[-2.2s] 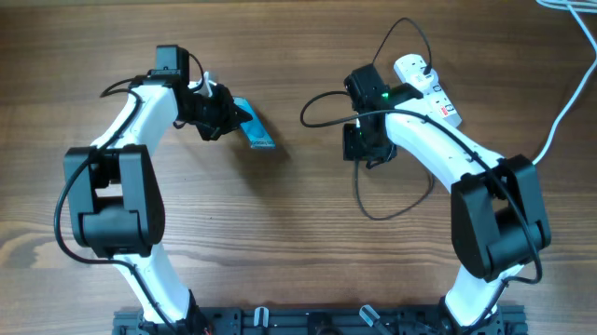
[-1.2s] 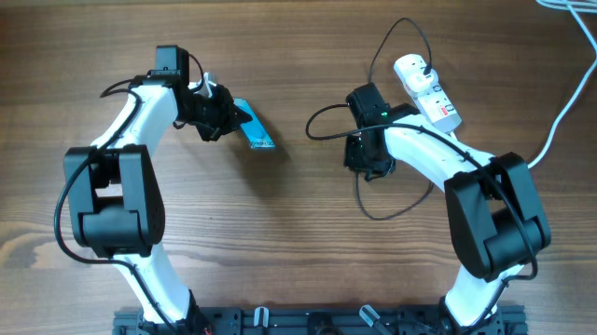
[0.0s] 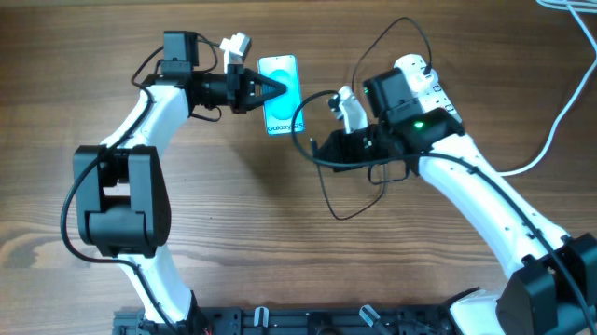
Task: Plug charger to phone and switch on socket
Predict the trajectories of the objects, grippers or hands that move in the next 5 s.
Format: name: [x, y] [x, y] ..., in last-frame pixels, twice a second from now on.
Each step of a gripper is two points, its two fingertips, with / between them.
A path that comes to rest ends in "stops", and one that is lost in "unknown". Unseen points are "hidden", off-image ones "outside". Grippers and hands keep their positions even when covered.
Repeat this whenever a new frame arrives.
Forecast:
blue-screen Galaxy phone: [282, 95] [291, 99] [298, 101] [298, 101] [297, 100] [297, 100] [296, 100] [293, 96] [292, 96] [296, 99] [312, 110]
black charger cable plug: [314, 147] [305, 151] [301, 153] [305, 151] [302, 151] [301, 150] [300, 149] [297, 145] [296, 143] [301, 145] [315, 156]
robot's left gripper: [286, 91]/[286, 90] [290, 92]/[290, 92] [301, 97]/[301, 97] [301, 97]/[301, 97] [302, 96]/[302, 96] [302, 96]/[302, 96] [302, 96]/[302, 96] [298, 94]/[298, 94] [295, 90]/[295, 90] [302, 95]/[302, 95] [316, 132]/[316, 132]
robot's right gripper: [316, 160]/[316, 159] [300, 165]/[301, 165] [306, 165]/[307, 164] [305, 162]/[306, 162] [304, 163]/[304, 163] [303, 162]/[303, 162] [302, 160]/[303, 160] [298, 154]/[299, 154] [294, 150]/[297, 149] [306, 125]/[328, 121] [367, 122]/[416, 130]

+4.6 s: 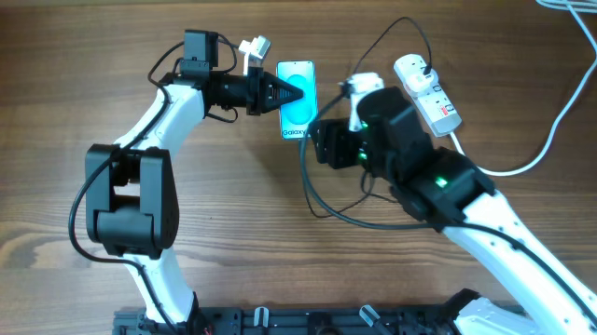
blue-screen Galaxy phone: [298, 100] [315, 112] [319, 112] [319, 112] [319, 112] [319, 112] [319, 112] [318, 111] [318, 113] [310, 128] [316, 138]
black charger cable plug: [302, 146] [318, 158] [321, 157] [320, 158] [320, 158] [320, 158] [320, 157] [319, 156] [319, 157] [313, 170] [319, 178]
robot's left gripper: [301, 96]/[301, 95] [322, 130]/[323, 130] [323, 107]/[323, 107] [323, 108]/[323, 108] [323, 108]/[323, 108] [323, 108]/[323, 107] [323, 107]/[323, 107] [322, 107]/[322, 107] [322, 108]/[322, 108] [313, 123]/[313, 123] [319, 135]/[320, 135]
robot's right gripper: [312, 128]/[348, 123] [358, 135]/[403, 141] [313, 178]/[333, 175] [311, 175]/[327, 173] [315, 167]/[326, 166] [317, 168]/[324, 167] [317, 169]/[322, 169] [317, 168]/[319, 168] [307, 160]/[324, 158] [333, 140]/[376, 146] [356, 136]/[400, 148]

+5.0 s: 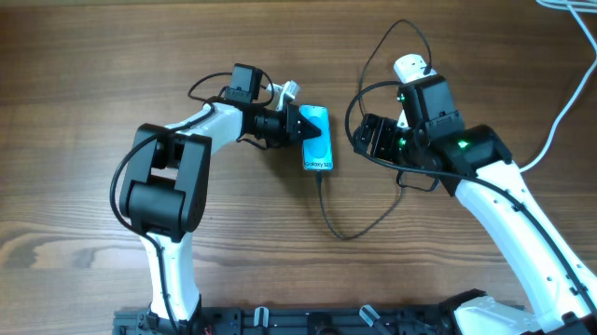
robot's left gripper: [319, 135]/[320, 135] [311, 142]/[314, 141] [307, 145]/[314, 141] [279, 148]/[289, 141] [220, 97]/[262, 93] stops
robot's right gripper: [356, 136]/[400, 148] [357, 137]/[400, 150] [359, 140]/[403, 152] [363, 140]/[408, 153] [424, 72]/[468, 96] [463, 68]/[501, 91] [450, 82]/[488, 100] [443, 85]/[480, 102] [438, 85]/[474, 102] [436, 88]/[472, 106] [452, 81]/[496, 103]

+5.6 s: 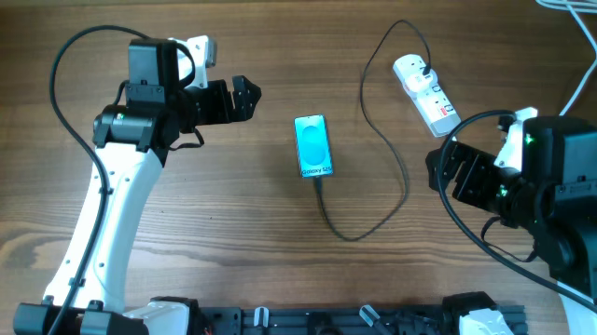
robot's right gripper: [429, 157]/[480, 175] [428, 159]/[478, 180] [432, 161]/[482, 182] [451, 179]/[501, 197] [454, 178]/[504, 197] [461, 167]/[512, 181] [443, 162]/[486, 167] [443, 166]/[491, 169] [444, 169]/[499, 170] stops

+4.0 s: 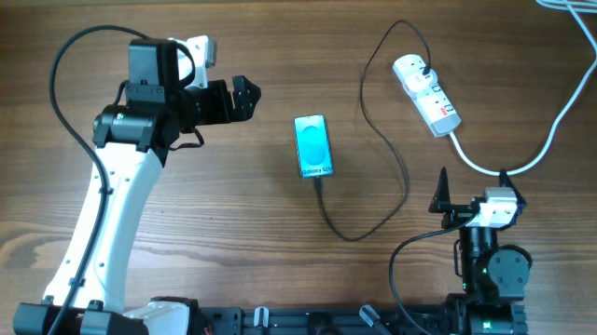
robot's left gripper: [216, 97]/[258, 93] [216, 97]/[258, 93] [216, 97]/[258, 93] [216, 97]/[258, 93] [177, 127]/[226, 120] [160, 166]/[210, 165] [159, 174]/[211, 177] [141, 182]/[190, 173] [143, 180]/[194, 175] stops

